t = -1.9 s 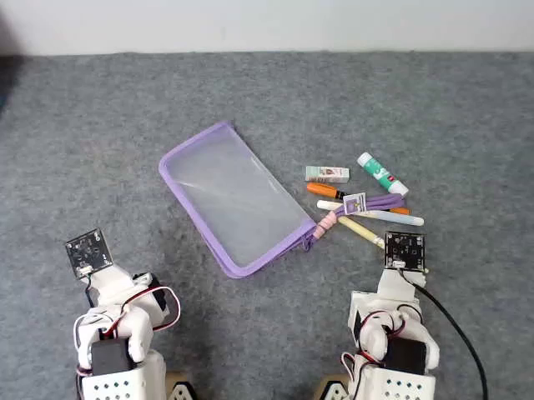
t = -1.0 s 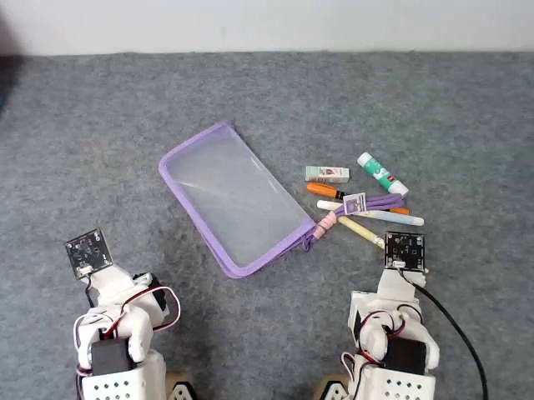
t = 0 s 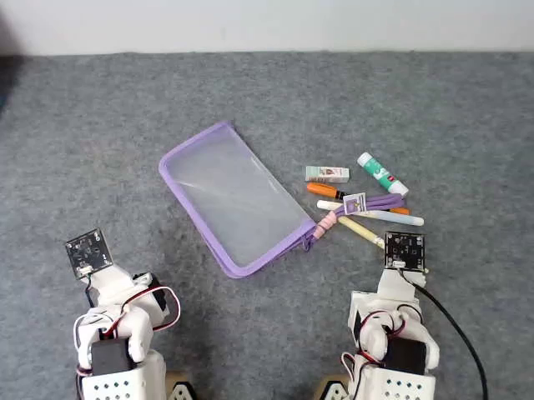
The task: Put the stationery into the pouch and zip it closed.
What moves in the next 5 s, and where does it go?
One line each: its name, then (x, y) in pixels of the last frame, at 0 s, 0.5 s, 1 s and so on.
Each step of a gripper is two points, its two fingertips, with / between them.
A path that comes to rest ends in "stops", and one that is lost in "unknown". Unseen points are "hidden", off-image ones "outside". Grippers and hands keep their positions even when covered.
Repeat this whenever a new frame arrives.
clear pouch with purple trim: (238, 200) (238, 200) (238, 200) (238, 200) (238, 200) (238, 200) (238, 200) (238, 200) (208, 195) (199, 193) (197, 193)
right gripper: (364, 297)/(372, 297) (364, 297)/(372, 297) (359, 293)/(367, 293) (333, 295)/(341, 293) (333, 294)/(341, 293) (340, 280)/(350, 280) (351, 257)/(361, 256) (342, 236)/(354, 228) (307, 220)/(321, 203) (301, 222)/(311, 199) (303, 228)/(308, 200)

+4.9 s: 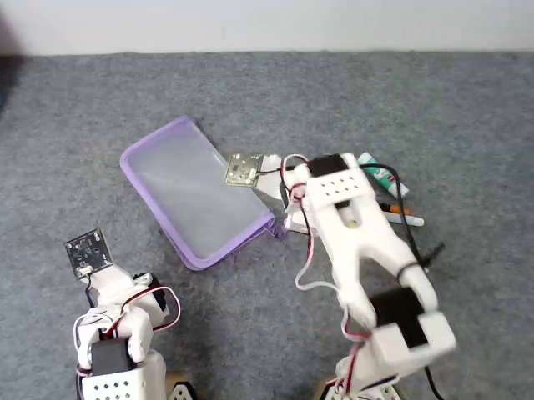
clear pouch with purple trim: (197, 193) (197, 193) (198, 194) (202, 196) (208, 200) (222, 215) (247, 216) (259, 206) (267, 193) (275, 181) (244, 190)
left gripper: (140, 280)/(148, 276) (140, 280)/(148, 276) (140, 280)/(148, 276) (140, 280)/(148, 276) (140, 280)/(148, 276) (140, 280)/(148, 276) (140, 280)/(148, 276) (141, 270)/(148, 268) (141, 257)/(149, 257) (142, 245)/(150, 247) (128, 246)/(150, 249)
right gripper: (304, 228)/(309, 200) (300, 231)/(304, 203) (300, 236)/(303, 214) (306, 242)/(310, 229) (317, 244)/(322, 236) (328, 255)/(335, 247) (350, 236)/(358, 231) (342, 204)/(352, 198) (326, 170)/(337, 162) (310, 136)/(322, 126) (263, 167)/(274, 155)

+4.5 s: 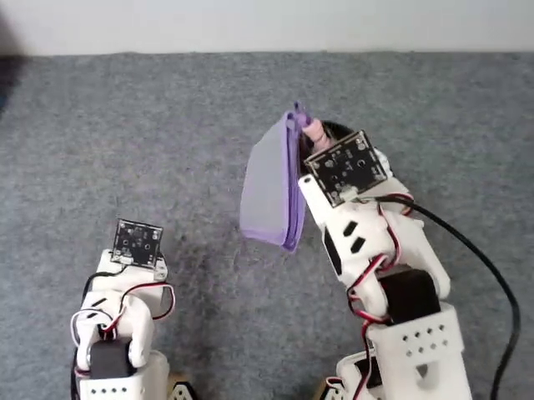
clear pouch with purple trim: (275, 181) (244, 190) (214, 199) (204, 202) (209, 200) (217, 218) (217, 218) (193, 184) (192, 191) stops
left gripper: (142, 245)/(150, 247) (128, 246)/(150, 249) (114, 247)/(150, 252) (103, 248)/(148, 255) (95, 250)/(145, 258) (119, 245)/(171, 260) (49, 204)/(122, 203) (154, 224)/(197, 246) (97, 212)/(147, 217) (107, 208)/(152, 216) (121, 205)/(163, 218)
right gripper: (310, 136)/(322, 126) (263, 167)/(274, 155) (216, 198)/(225, 183) (200, 228)/(209, 213) (205, 257)/(214, 244) (203, 258)/(211, 246) (203, 258)/(211, 246) (191, 216)/(203, 199) (188, 226)/(199, 211) (186, 230)/(196, 216) (185, 232)/(196, 217)

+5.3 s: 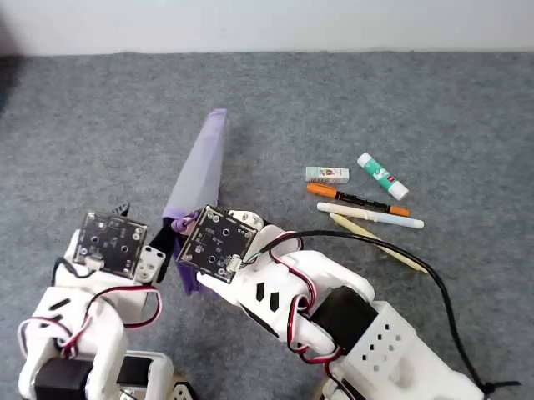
clear pouch with purple trim: (194, 192) (199, 188) (184, 189) (179, 197) (195, 213) (193, 215) (192, 216) (192, 216) (192, 216) (191, 212) (191, 209)
left gripper: (129, 202)/(169, 219) (141, 201)/(156, 207) (128, 212)/(136, 214) (117, 229)/(126, 231) (111, 245)/(126, 247) (70, 252)/(89, 250) (41, 261)/(62, 256) (28, 272)/(49, 264) (23, 277)/(43, 267) stops
right gripper: (185, 233)/(195, 218) (191, 240)/(200, 225) (219, 252)/(226, 235) (241, 260)/(247, 243) (243, 256)/(248, 244) (248, 243)/(256, 231) (232, 248)/(243, 234) (185, 280)/(198, 261) (159, 299)/(171, 280) (155, 297)/(164, 284) (156, 289)/(162, 281)

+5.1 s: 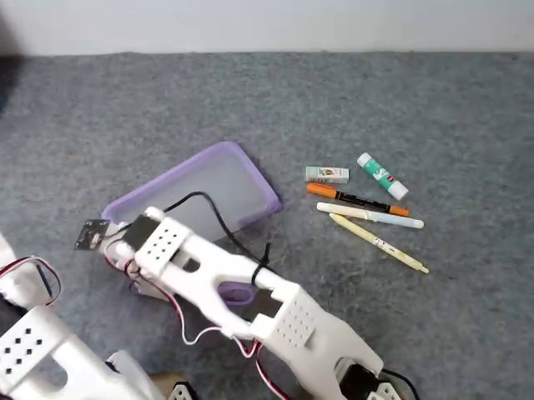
clear pouch with purple trim: (191, 209) (213, 171) (159, 182) (179, 221) (203, 235) (221, 215) (226, 190) (215, 158) (175, 130) (187, 151) (179, 150)
left gripper: (23, 277)/(43, 267) (35, 253)/(57, 248) (55, 225)/(82, 223) (46, 204)/(72, 198) (118, 147)/(139, 148) (123, 138)/(151, 139) (102, 146)/(133, 150) (85, 153)/(119, 159) (42, 150)/(113, 158) (61, 157)/(120, 159) (104, 148)/(164, 164)
right gripper: (157, 288)/(163, 279) (169, 210)/(175, 202) (152, 158)/(161, 148) (169, 188)/(179, 175) (190, 212)/(200, 200) (232, 180)/(243, 168) (219, 147)/(231, 134) (199, 108)/(211, 96) (180, 82)/(190, 71) (177, 98)/(188, 87) (179, 102)/(189, 91)

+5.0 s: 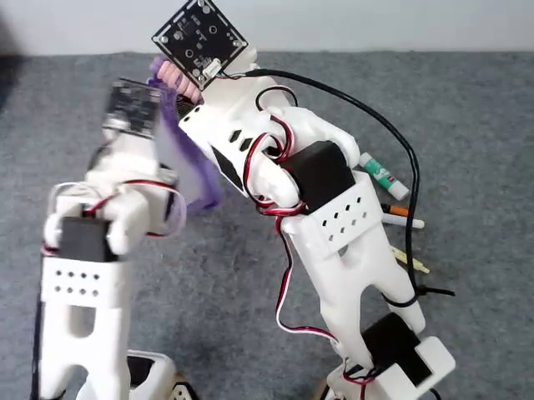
clear pouch with purple trim: (179, 150) (193, 175) (189, 201) (182, 212) (183, 212) (182, 212) (180, 207) (179, 200) (176, 201) (172, 204) (168, 208)
left gripper: (104, 148)/(164, 164) (70, 164)/(136, 167) (44, 167)/(112, 164) (38, 166)/(114, 170) (34, 156)/(129, 164) (35, 147)/(138, 158) (67, 148)/(138, 156) (114, 150)/(135, 151) (118, 162)/(128, 162) (110, 178)/(121, 177) (103, 194)/(113, 192)
right gripper: (179, 102)/(189, 91) (193, 133)/(203, 122) (188, 165)/(198, 154) (180, 178)/(190, 168) (180, 178)/(190, 168) (180, 178)/(190, 168) (182, 185)/(192, 174) (185, 196)/(195, 185) (207, 229)/(216, 219) (234, 268)/(242, 258) (262, 307)/(268, 296)

